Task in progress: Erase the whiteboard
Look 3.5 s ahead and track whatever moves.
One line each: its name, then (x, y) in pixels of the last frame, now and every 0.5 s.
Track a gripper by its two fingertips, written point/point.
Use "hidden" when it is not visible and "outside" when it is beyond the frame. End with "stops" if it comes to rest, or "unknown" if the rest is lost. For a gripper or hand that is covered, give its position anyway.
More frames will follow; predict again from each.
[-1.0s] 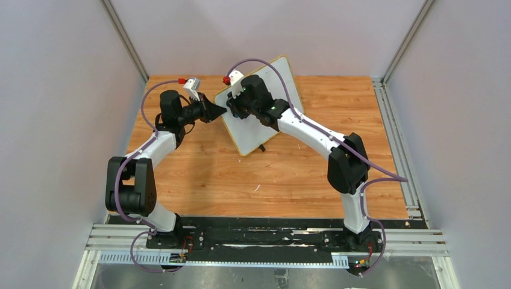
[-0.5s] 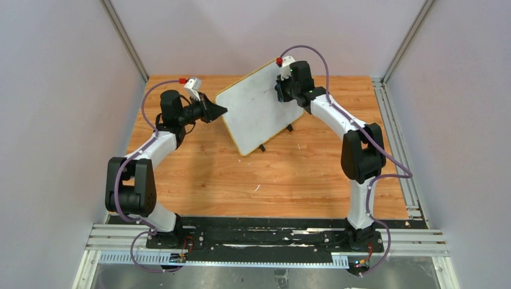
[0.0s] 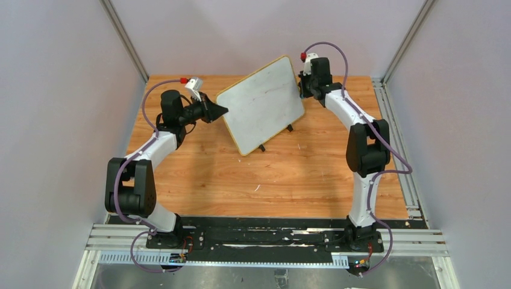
small blue eraser: hidden (331, 121) (331, 158) (332, 160) (336, 163) stops
robot's left gripper: (226, 109)/(226, 109) (226, 109)/(226, 109) (226, 109)/(226, 109) (226, 109)/(226, 109) (226, 109)/(226, 109) (221, 113)/(227, 116) (219, 113)/(227, 118) (191, 117)/(209, 124)
robot's right gripper: (302, 89)/(302, 89) (330, 112)/(330, 112) (330, 155)/(331, 155) (327, 156)/(333, 157) (329, 156)/(336, 157) (329, 156)/(336, 157) (331, 157)/(337, 158) (338, 152)/(345, 153)

